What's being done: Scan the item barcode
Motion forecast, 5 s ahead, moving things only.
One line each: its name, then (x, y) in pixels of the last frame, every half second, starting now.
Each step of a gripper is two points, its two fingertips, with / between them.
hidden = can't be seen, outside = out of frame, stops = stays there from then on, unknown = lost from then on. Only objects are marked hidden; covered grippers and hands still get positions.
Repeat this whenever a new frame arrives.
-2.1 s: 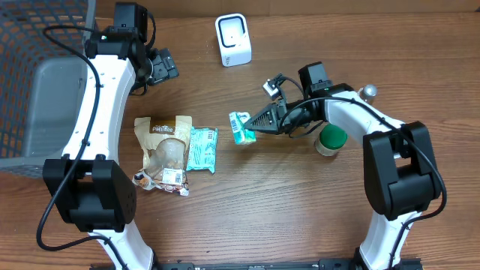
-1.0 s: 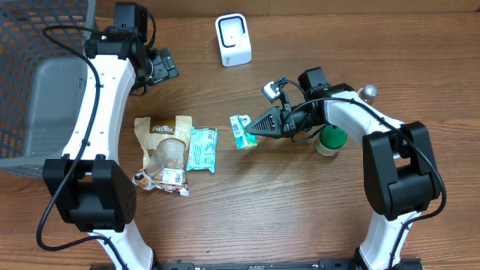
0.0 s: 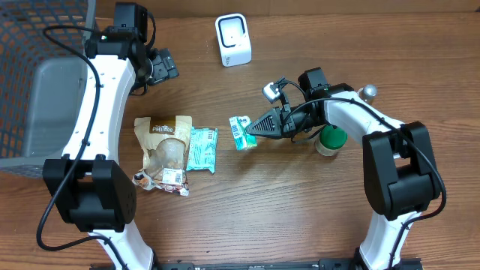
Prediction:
small teal and white tissue pack: (243, 133) (243, 133) (242, 134) (242, 135) (242, 135) (243, 137) (244, 139) (246, 141) (252, 142) (260, 142) (264, 141)
robot's right gripper: (248, 132)/(248, 132) (248, 132)/(248, 132) (248, 132)/(248, 132) (248, 133)/(248, 133) (248, 133)/(248, 133) (249, 135)/(249, 135) (250, 137)/(250, 137) (252, 138)/(252, 138) (258, 139)/(258, 139) (267, 139)/(267, 139) (270, 139)/(270, 139)

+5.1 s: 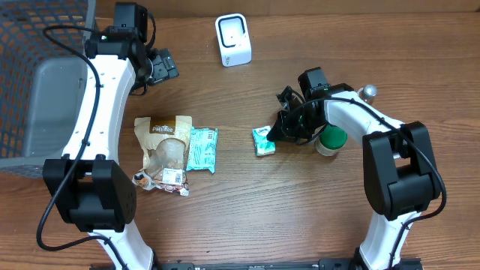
small teal and white tissue pack: (264, 141) (267, 141) (266, 136) (262, 117) (252, 72) hidden (233, 16) (233, 22) (239, 24) (262, 65) (284, 107)
robot's right gripper: (270, 138)/(270, 138) (275, 139)/(275, 139) (270, 136)/(273, 136) (270, 111)/(270, 111) (256, 36)/(256, 36) (245, 13)/(245, 13) (235, 23)/(235, 23) (235, 27)/(235, 27) (241, 28)/(241, 28) (260, 52)/(260, 52) (294, 100)/(294, 100)

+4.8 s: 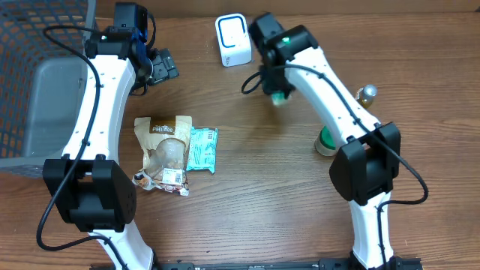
small teal and white tissue pack: (278, 94) (293, 125) (301, 127) stops
robot's right gripper: (285, 88)/(285, 88) (298, 118)/(298, 118) (298, 119)/(305, 120) (284, 118)/(293, 119) (272, 114)/(283, 117) (283, 105)/(283, 105) (299, 102)/(340, 113) stops

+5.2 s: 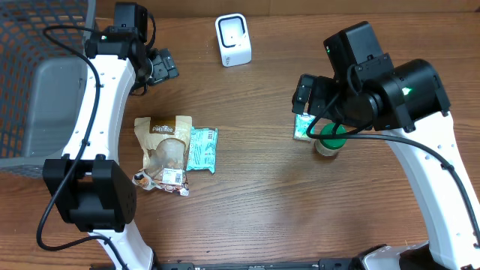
robot's left gripper: (134, 88)/(169, 73) (134, 88)/(169, 73) (134, 88)/(169, 73) (134, 88)/(169, 73) (134, 88)/(169, 73) (134, 88)/(169, 73) (136, 89)/(170, 73) (184, 108)/(184, 108) (201, 136)/(201, 136) (191, 142)/(195, 142) (189, 147)/(201, 146)

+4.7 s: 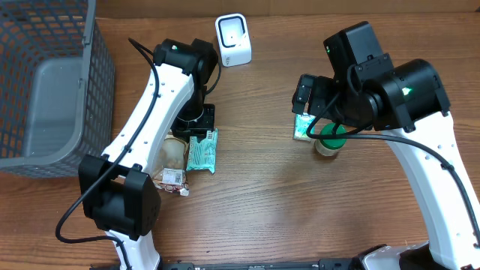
flat teal wipes packet: (203, 149) (203, 149) (203, 149) (203, 149) (203, 149) (213, 142) (217, 143) (217, 143) (217, 143) (220, 142) hidden
robot's left gripper: (189, 142)/(198, 142) (187, 154)/(203, 153) (190, 159)/(204, 157) (194, 159)/(205, 157) (194, 158)/(206, 156) (209, 141)/(219, 140) (209, 139)/(225, 139) (210, 154)/(227, 153) (235, 158)/(239, 158) (240, 164)/(241, 164) (233, 167)/(235, 167)

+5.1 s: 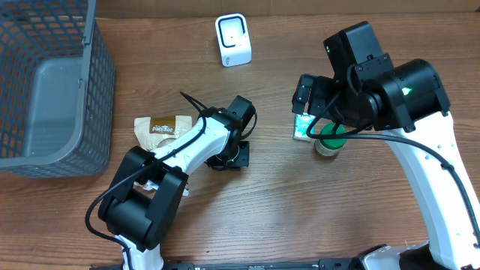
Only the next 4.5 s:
robot's left gripper: (231, 167)/(234, 167) (213, 163)/(217, 162) (210, 158)/(210, 158) (195, 136)/(207, 134) (192, 139)/(209, 137) (193, 144)/(209, 141) stops

